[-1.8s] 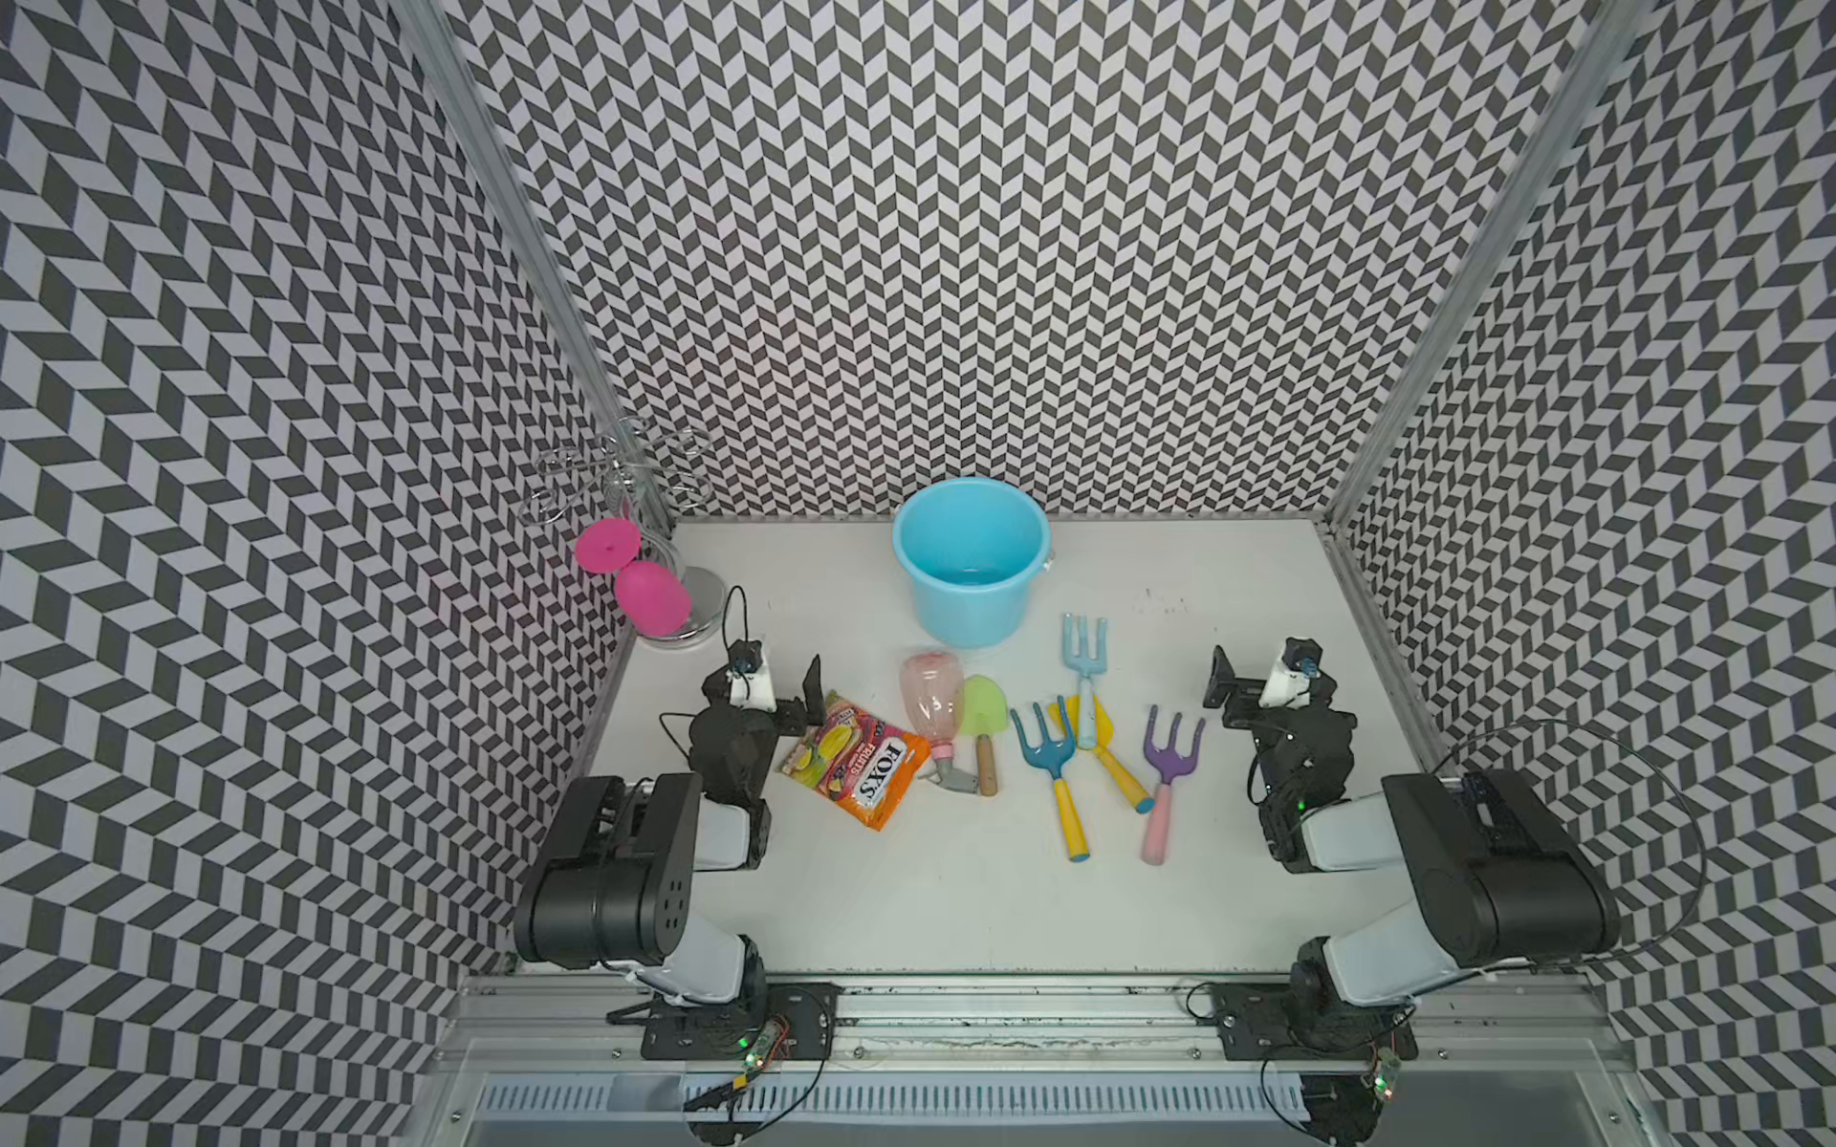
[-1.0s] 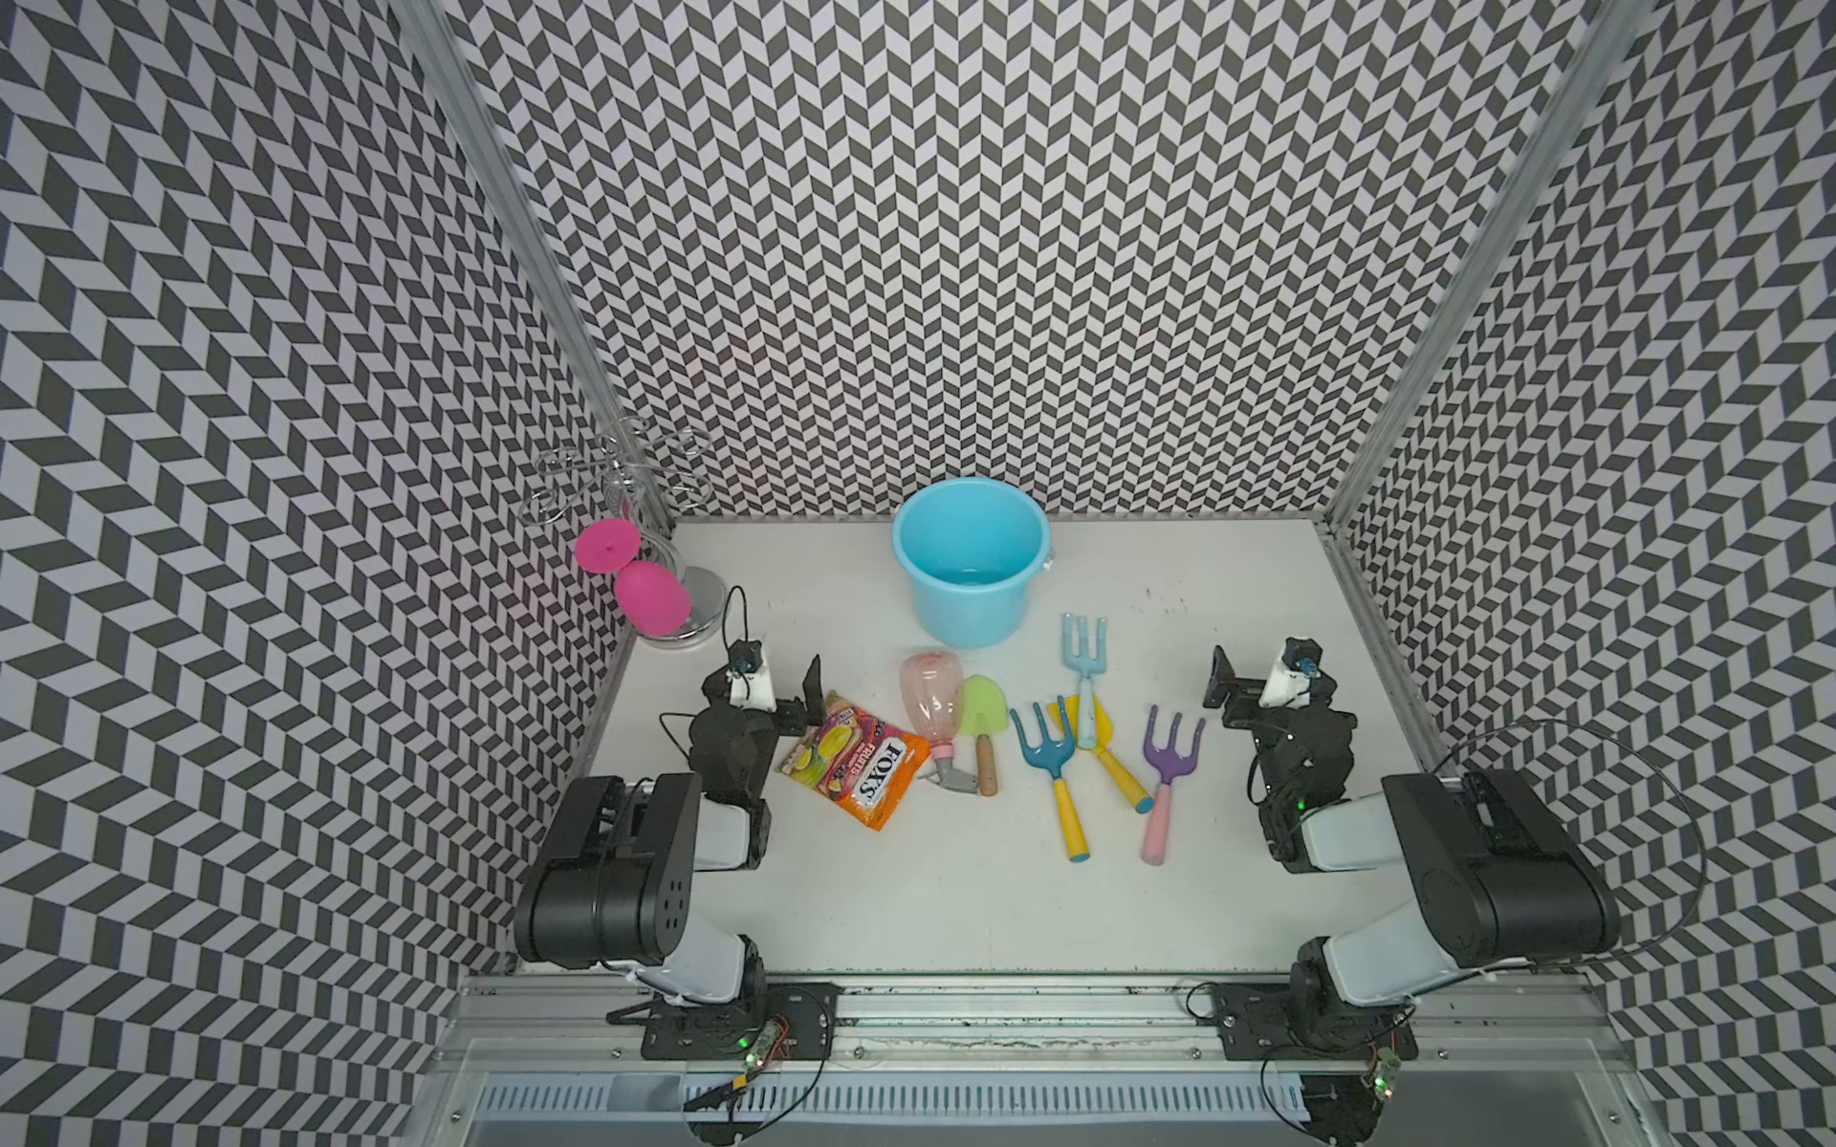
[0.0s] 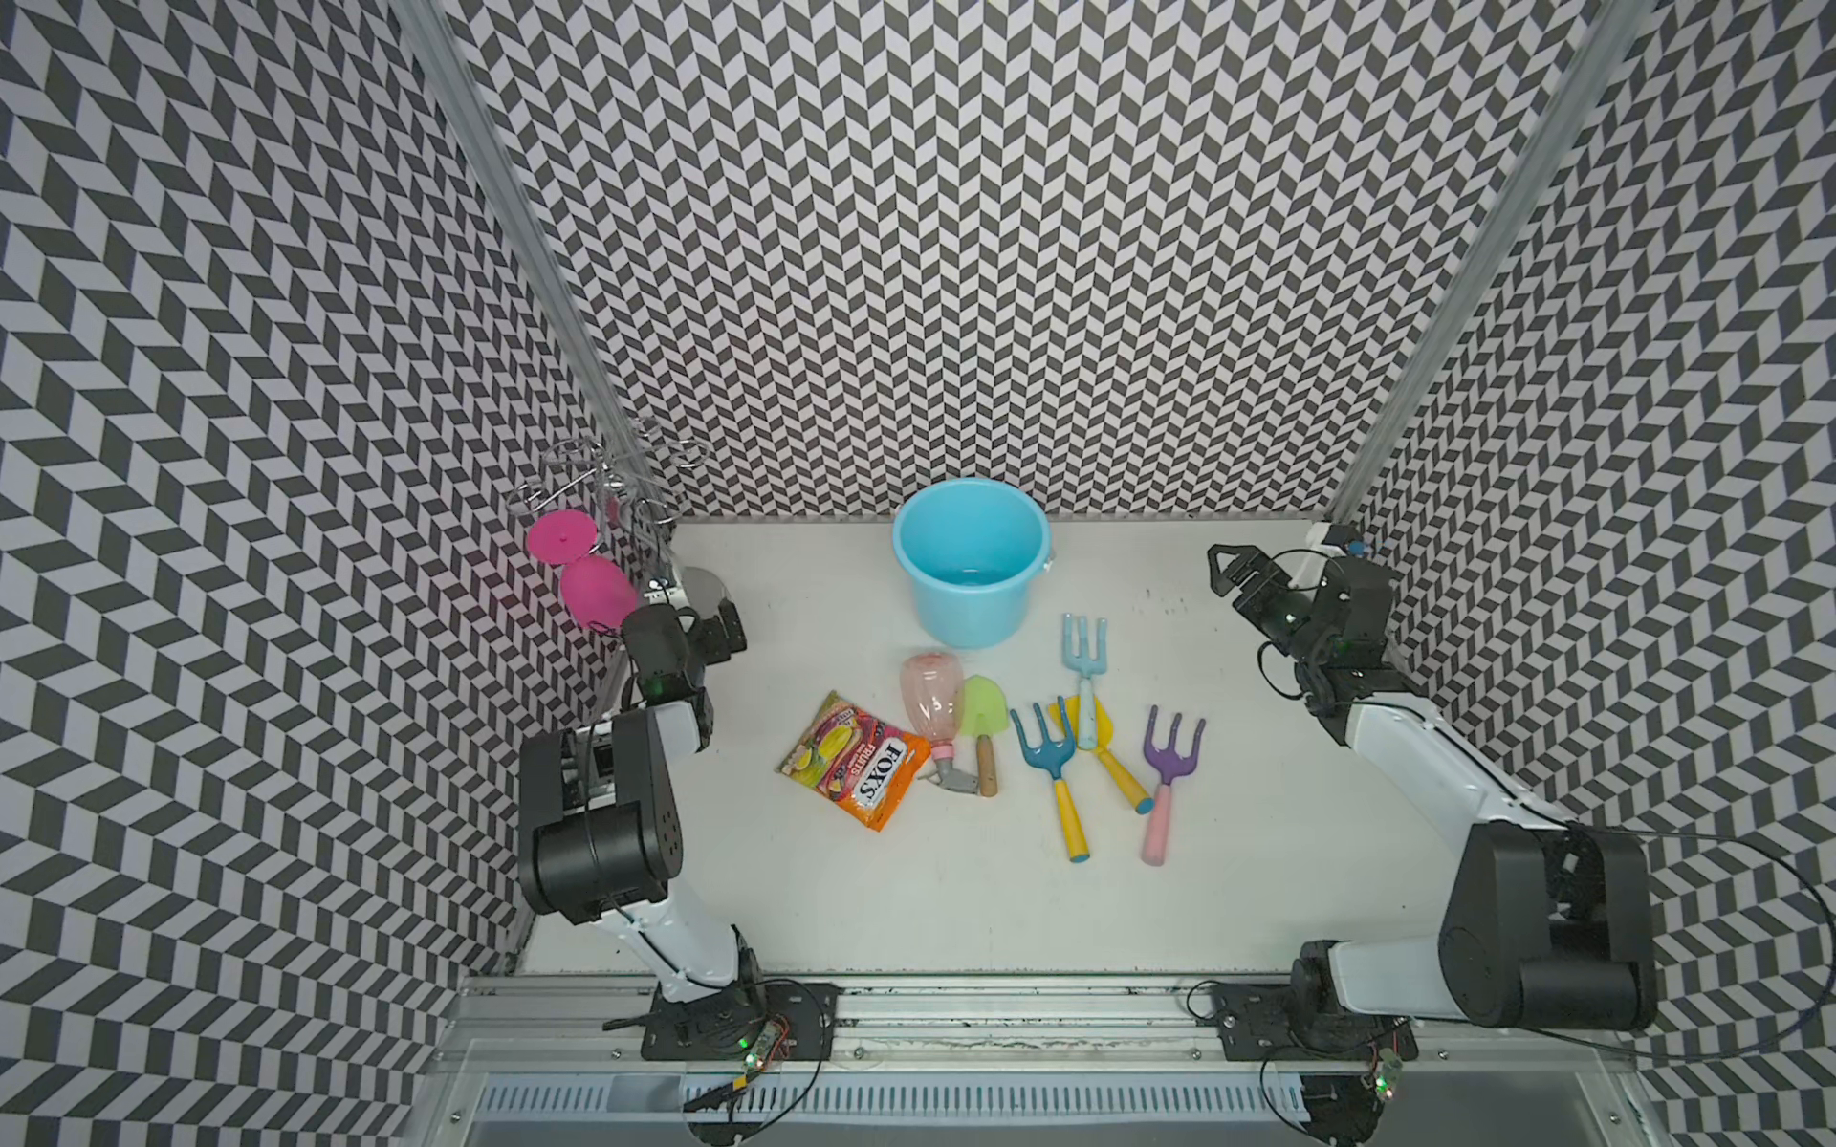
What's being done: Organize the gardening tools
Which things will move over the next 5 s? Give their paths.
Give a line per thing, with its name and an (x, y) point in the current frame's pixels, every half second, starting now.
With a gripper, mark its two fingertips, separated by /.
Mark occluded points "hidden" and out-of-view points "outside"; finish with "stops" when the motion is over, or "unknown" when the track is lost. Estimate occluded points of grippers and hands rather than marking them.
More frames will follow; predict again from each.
light blue garden fork: (1084, 674) (1084, 674) (1084, 674) (1084, 674) (1084, 674) (1084, 674) (1092, 661) (1116, 582) (1076, 466) (1003, 467) (973, 494)
robot's left gripper: (659, 615)/(728, 601) (795, 595)/(843, 573) (810, 583)/(854, 565) (842, 590)/(882, 582) (852, 598)/(891, 592) (855, 602)/(894, 596) (857, 606)/(895, 599) (854, 608)/(894, 600) (853, 614)/(896, 605) (847, 629)/(891, 621) (845, 633)/(890, 625)
robot's right gripper: (1210, 549)/(1251, 586) (1151, 577)/(1198, 606) (1117, 599)/(1165, 615) (1080, 660)/(1120, 668) (1070, 679)/(1102, 684) (1073, 684)/(1095, 686) (1082, 683)/(1094, 684) (1121, 609)/(1133, 612) (1061, 462)/(1073, 463) (993, 482)/(1004, 482) (966, 511)/(976, 510)

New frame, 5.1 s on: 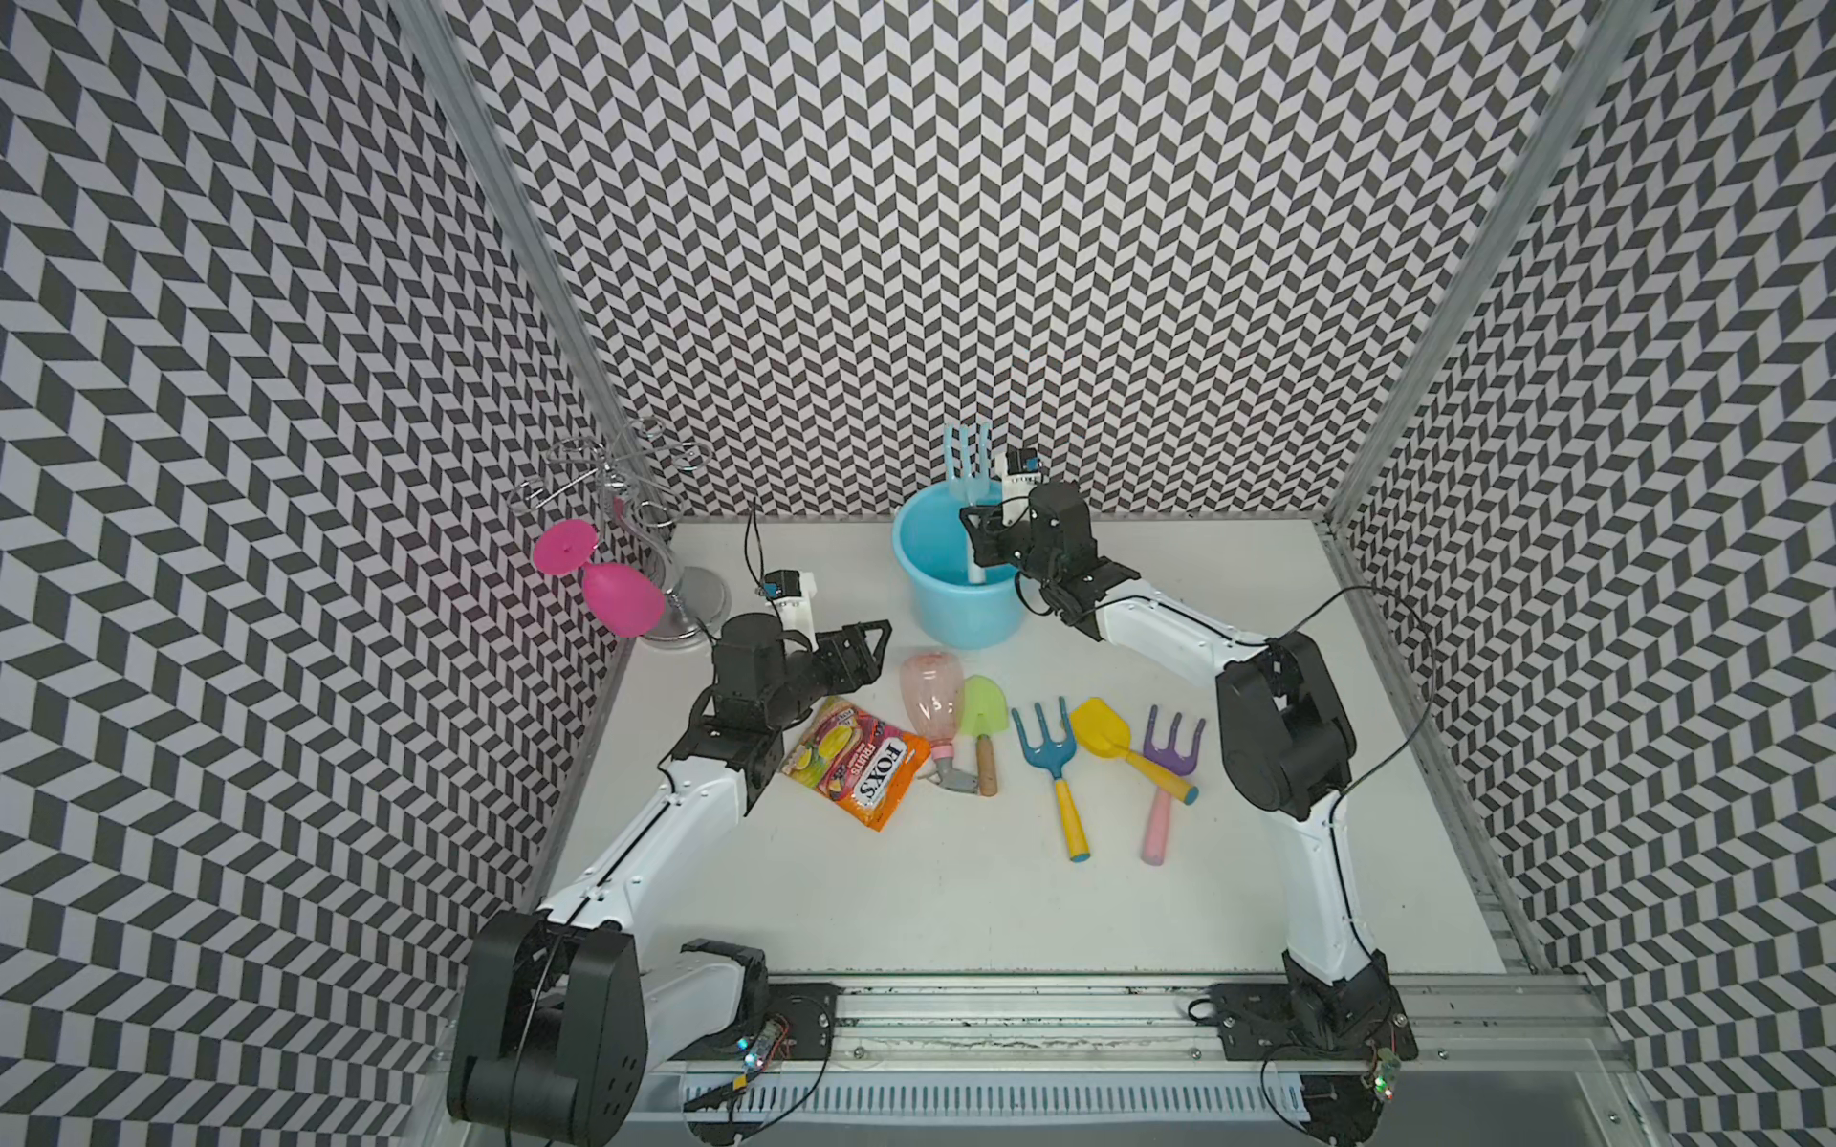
light blue garden fork: (970, 496) (965, 508) (968, 543) stops
yellow shovel: (1127, 746) (1127, 746) (1127, 746) (1127, 746) (1127, 746) (1127, 746) (1127, 746) (1127, 746) (1127, 746) (1127, 746) (1147, 657)
robot's left gripper: (845, 635)/(890, 626) (843, 636)/(888, 628) (843, 636)/(888, 627) (844, 632)/(891, 625) (917, 670)/(967, 677) (959, 718)/(1008, 733) (967, 721)/(1017, 739) (965, 721)/(1015, 738) (964, 720)/(1014, 738) (958, 717)/(1009, 733) (922, 680)/(975, 687)
robot's right gripper: (964, 510)/(975, 508) (960, 515)/(974, 513) (953, 511)/(977, 508) (989, 493)/(1028, 488) (1064, 594)/(1105, 593) (1089, 698)/(1129, 698) (1115, 728)/(1152, 727) (1110, 762)/(1143, 760) (1108, 776)/(1133, 774) (1116, 768)/(1130, 767) (1133, 667)/(1148, 668)

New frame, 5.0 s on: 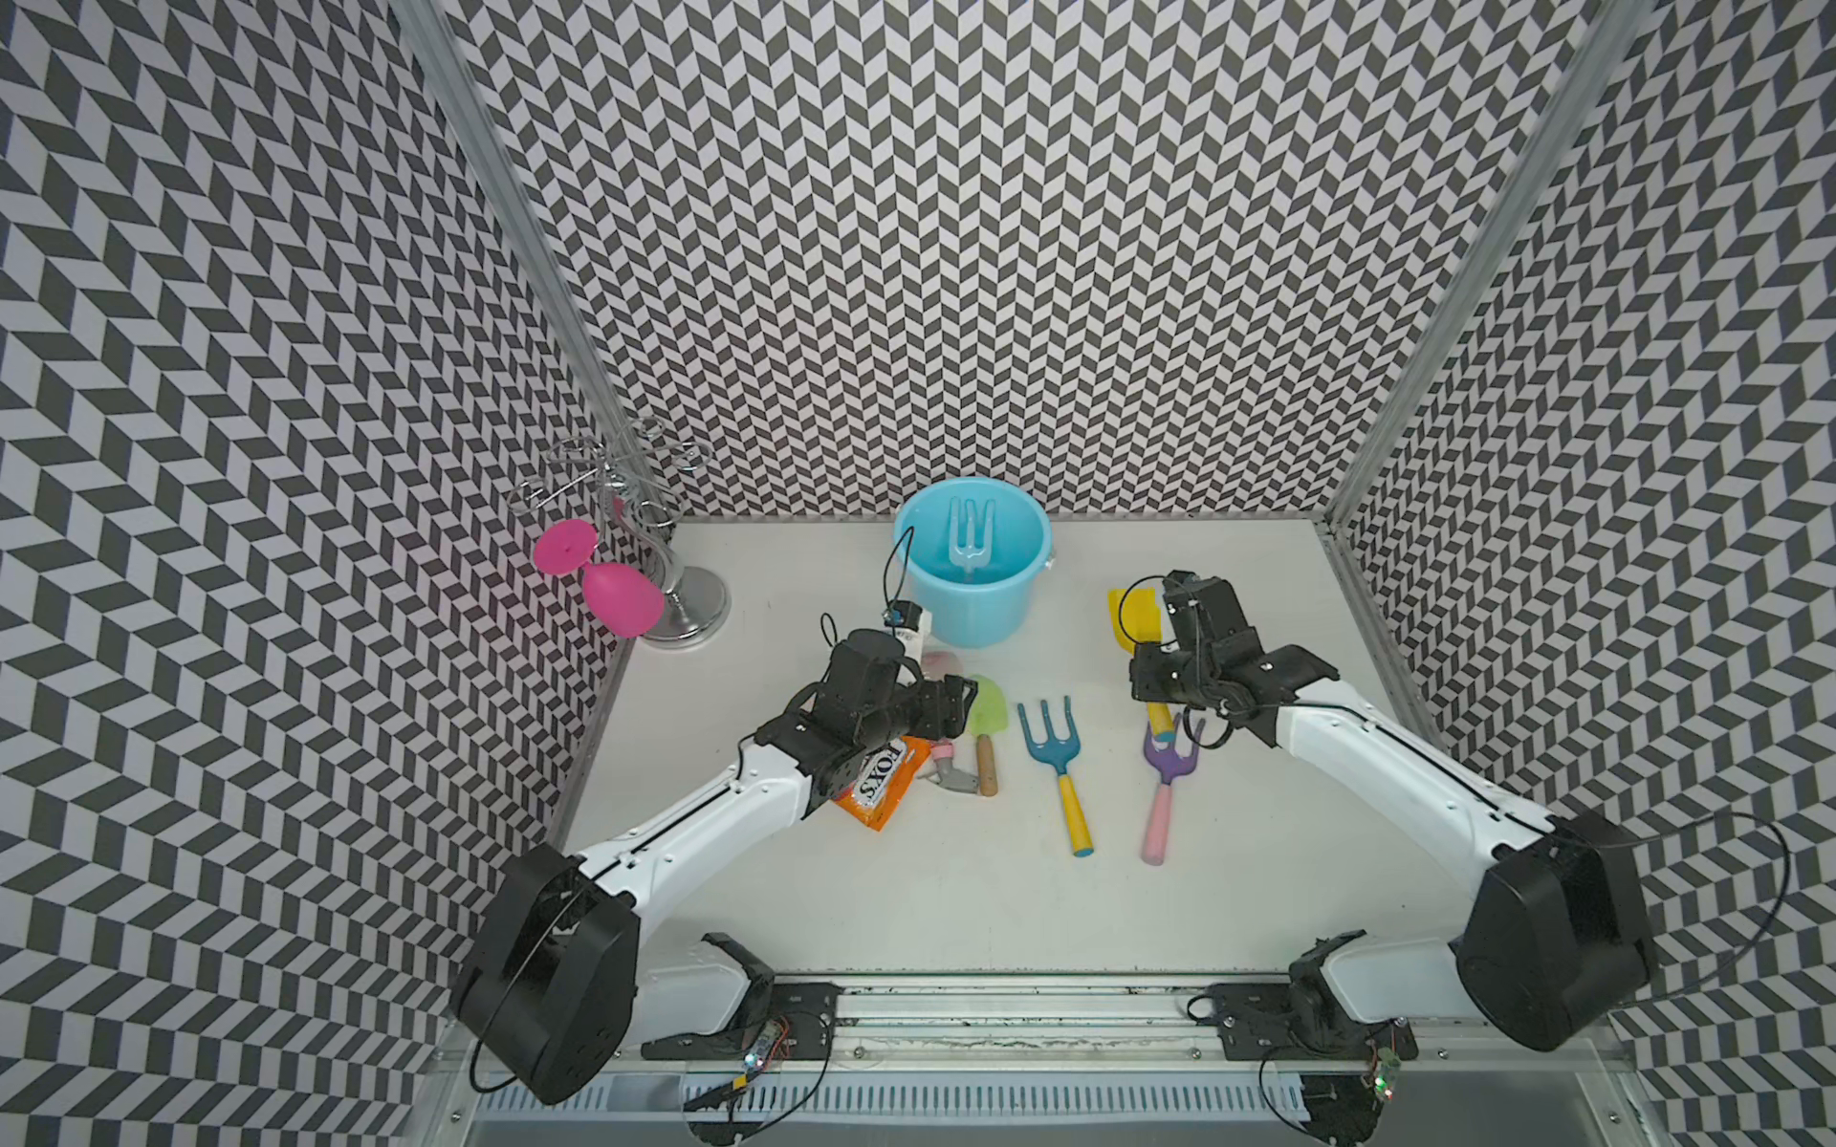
yellow shovel: (1147, 657) (1064, 473) (995, 456) (977, 481) (961, 525) (955, 546) stops
robot's left gripper: (922, 680)/(975, 687) (880, 672)/(934, 672) (876, 682)/(930, 682) (872, 684)/(925, 684) (869, 684)/(922, 682) (868, 685)/(922, 684) (897, 685)/(946, 687) (969, 712)/(1016, 725) (991, 722)/(1038, 740) (988, 721)/(1035, 738) (971, 709)/(1020, 723)
robot's right gripper: (1133, 667)/(1148, 668) (1048, 488)/(1061, 488) (981, 468)/(993, 468) (960, 494)/(972, 494) (952, 492)/(970, 491) (953, 501)/(979, 499) (1012, 487)/(1046, 486) (1084, 635)/(1119, 636) (1139, 742)/(1177, 751) (1147, 778)/(1176, 787) (1152, 775)/(1163, 778)

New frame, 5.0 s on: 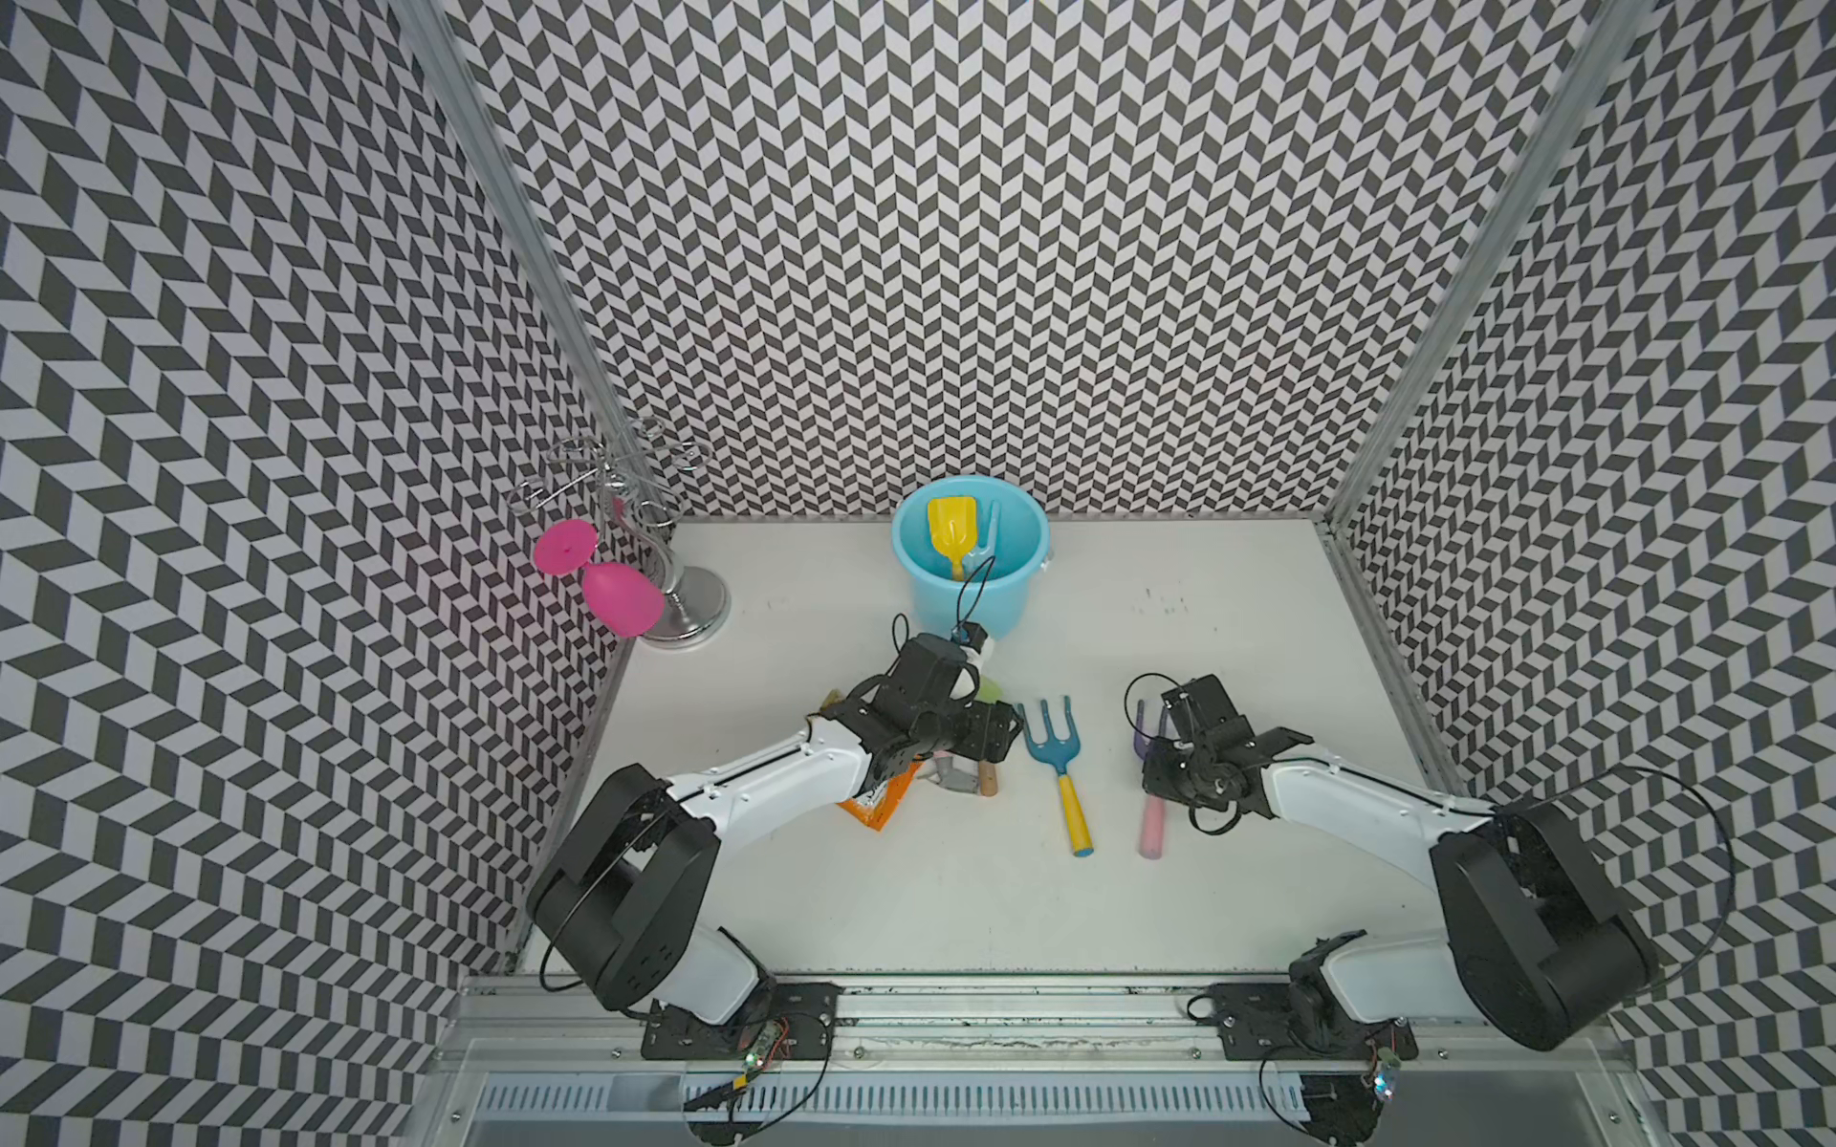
purple rake with pink handle: (1159, 777) (1133, 665) (1058, 500) (1005, 467) (979, 487) (971, 525) (969, 552) stops
robot's left gripper: (971, 709)/(1020, 723) (899, 678)/(950, 681) (867, 682)/(918, 678) (871, 692)/(921, 688) (872, 693)/(922, 688) (872, 693)/(922, 688) (872, 693)/(922, 688) (884, 689)/(932, 688) (934, 694)/(978, 701) (1006, 725)/(1046, 740) (1031, 762)/(1070, 779)
robot's right gripper: (1152, 775)/(1163, 778) (1126, 663)/(1137, 666) (1062, 482)/(1072, 484) (994, 461)/(1003, 462) (972, 488)/(982, 488) (961, 494)/(976, 494) (962, 508)/(981, 508) (979, 482)/(1007, 481) (1029, 530)/(1058, 530) (1112, 623)/(1142, 628) (1136, 688)/(1166, 695)

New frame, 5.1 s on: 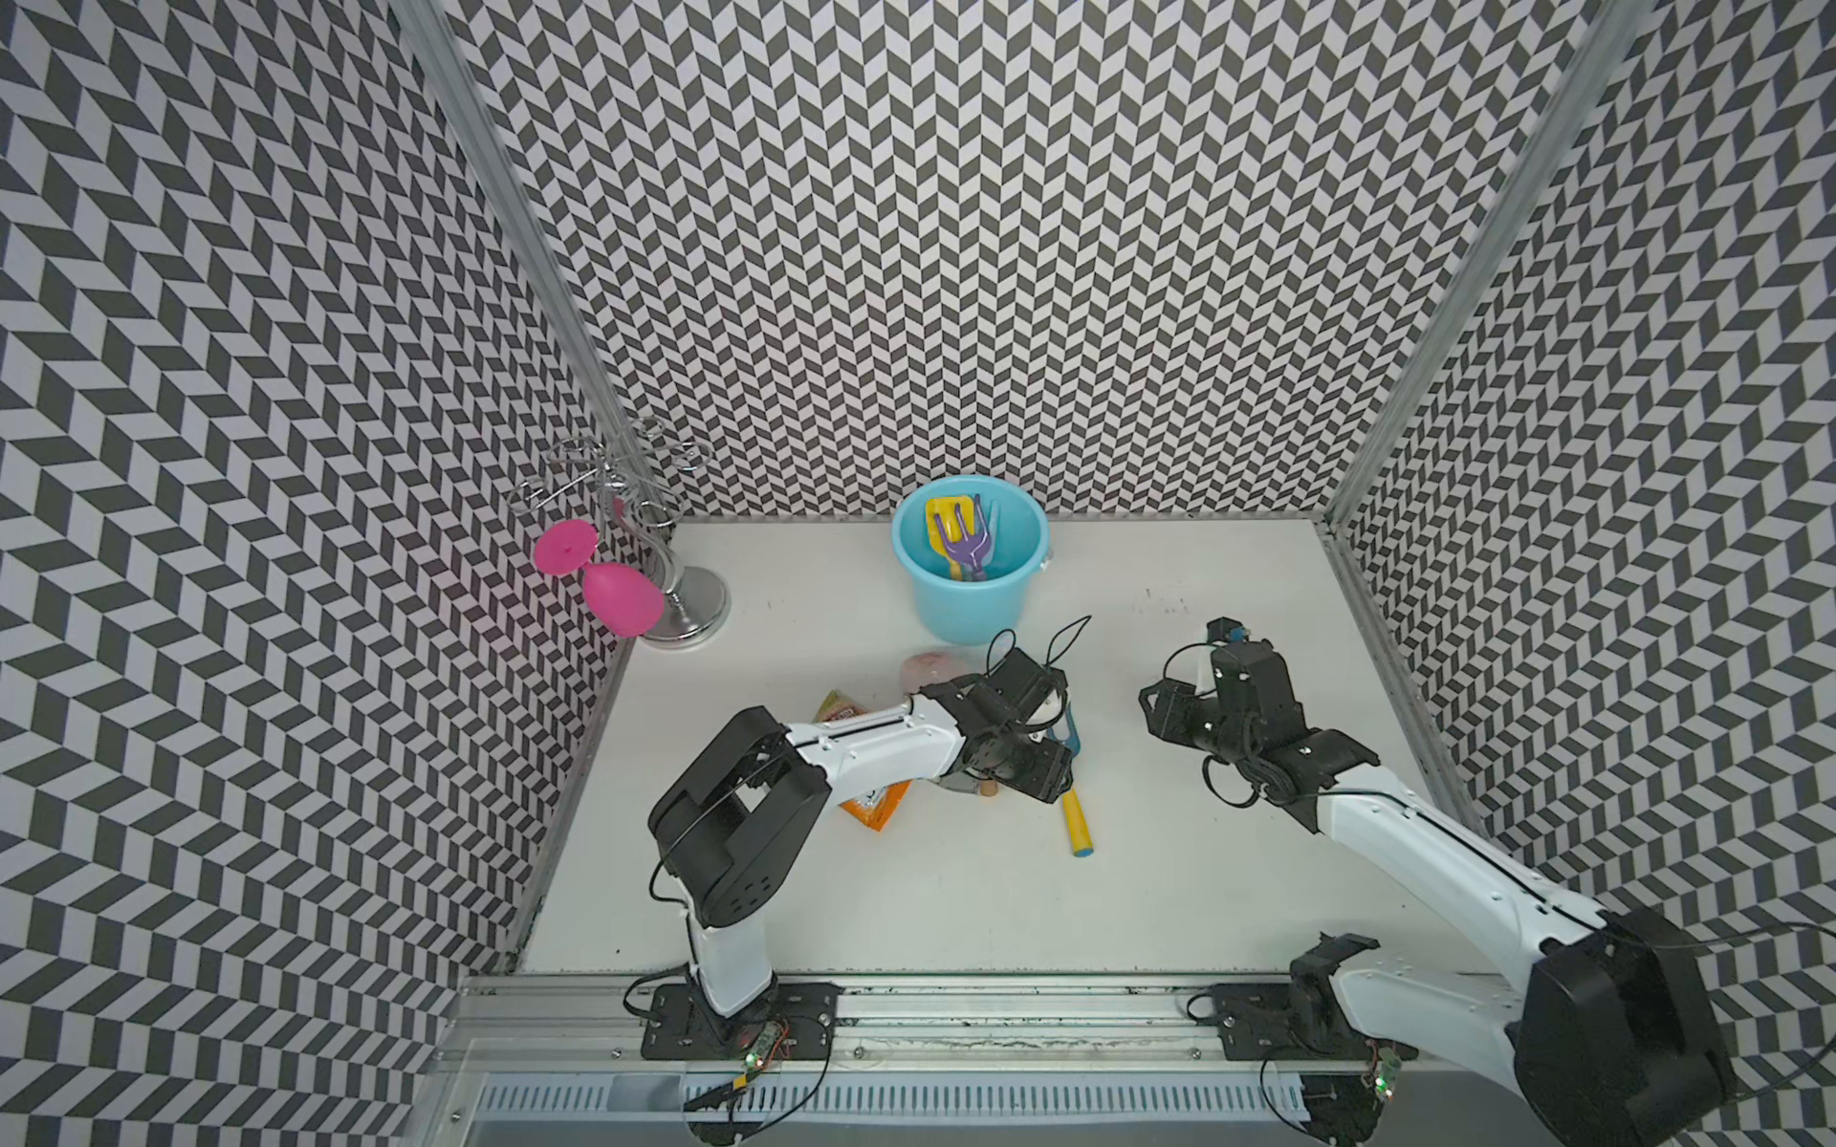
teal rake with yellow handle: (1061, 774) (1062, 774) (1065, 771) (1067, 766) (1062, 759) (1047, 702) (1005, 560) (970, 467) (979, 488) (992, 539) (990, 539)
robot's left gripper: (1032, 769)/(1070, 786) (1040, 770)/(1077, 787) (1050, 772)/(1087, 789) (1058, 768)/(1083, 782) (1059, 768)/(1069, 775) (1041, 695)/(1053, 700) (993, 565)/(1005, 567) (969, 473)/(980, 473) (972, 492)/(983, 493) (972, 518)/(995, 520) (949, 483)/(988, 487)

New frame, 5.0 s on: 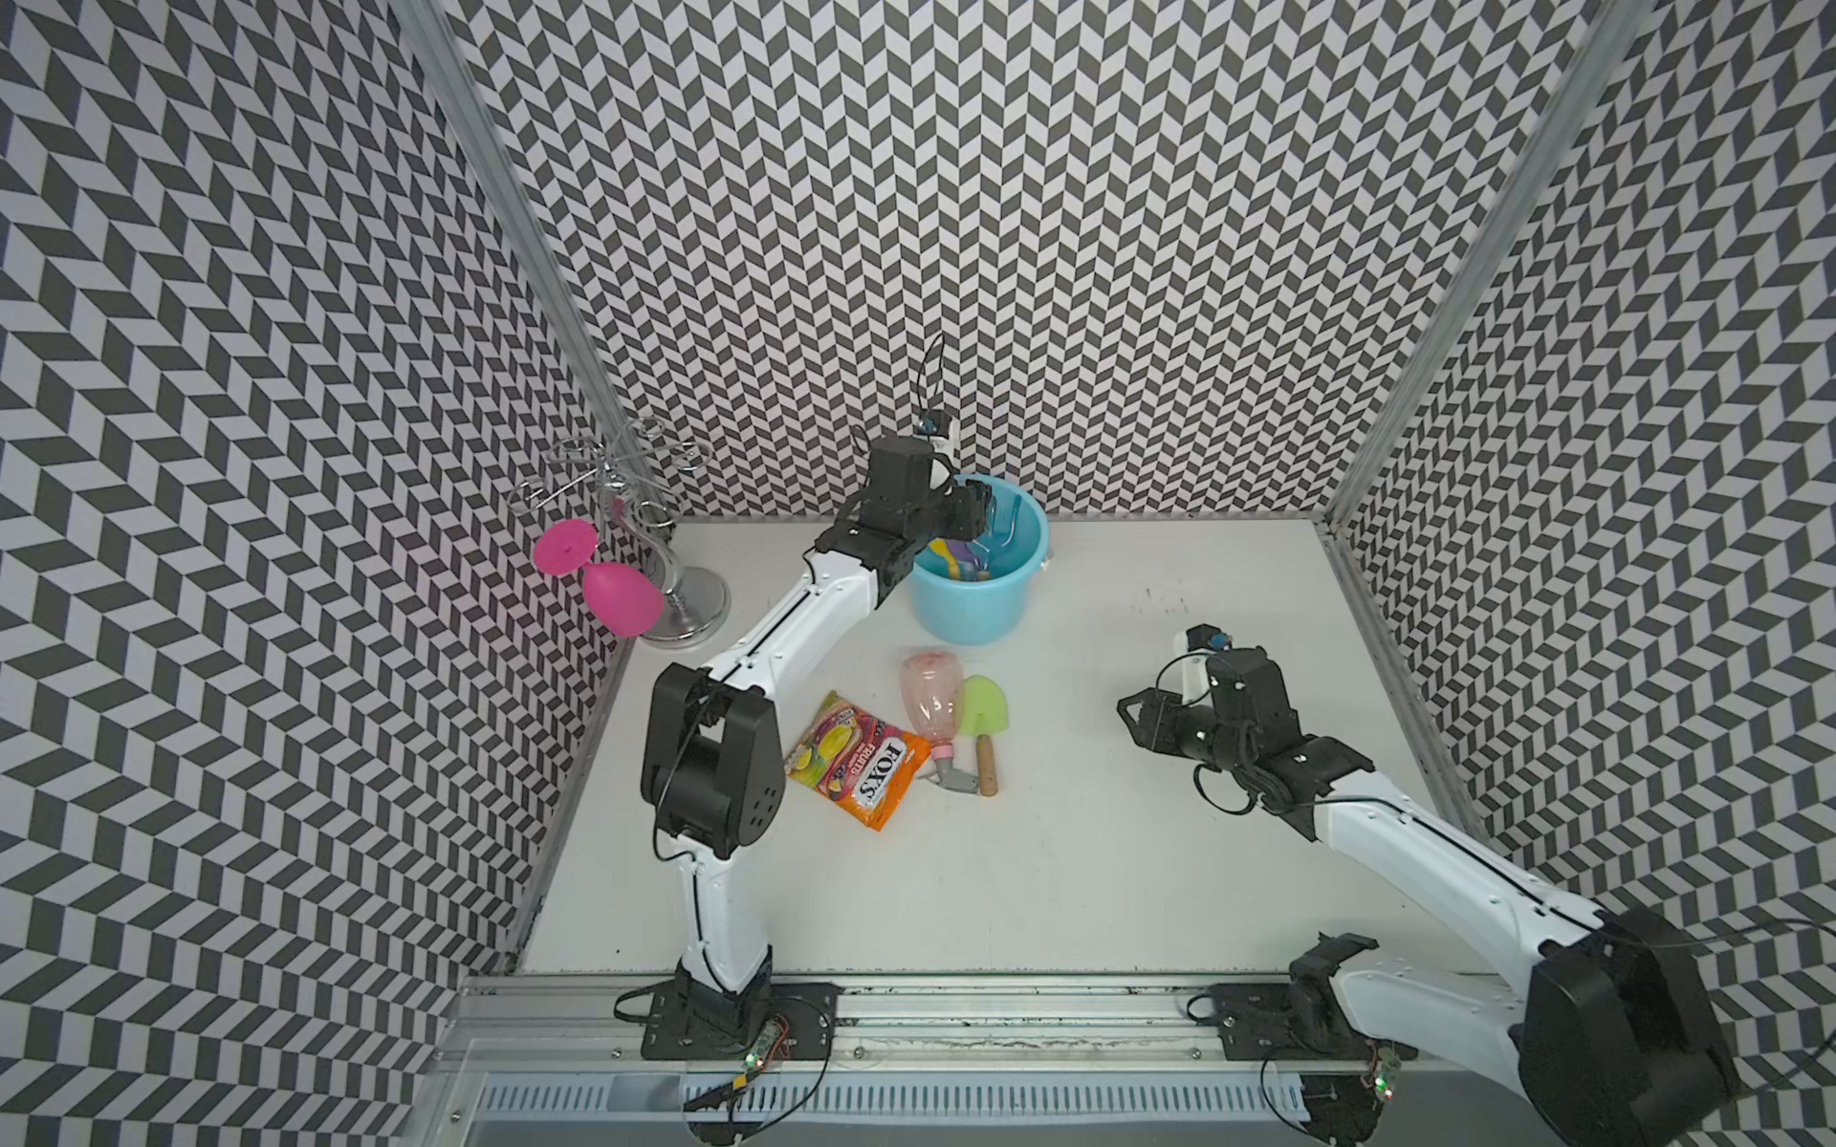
green trowel with wooden handle: (984, 728) (984, 728) (984, 728) (984, 728) (984, 728) (985, 728) (994, 728) (1013, 728) (1052, 701) (1053, 578) (990, 467)
robot's left gripper: (952, 487)/(990, 491) (910, 547)/(953, 551) (877, 628)/(922, 629) (865, 668)/(911, 666) stops
robot's right gripper: (1117, 707)/(1146, 712) (1070, 708)/(1098, 710) (1023, 722)/(1051, 720) (995, 745)/(1023, 740) (976, 757)/(1004, 751) (973, 756)/(1000, 750) (984, 751)/(1005, 746) (996, 747)/(1012, 743) (1060, 744)/(1077, 741) (1058, 612)/(1075, 610) (985, 491)/(1002, 490)

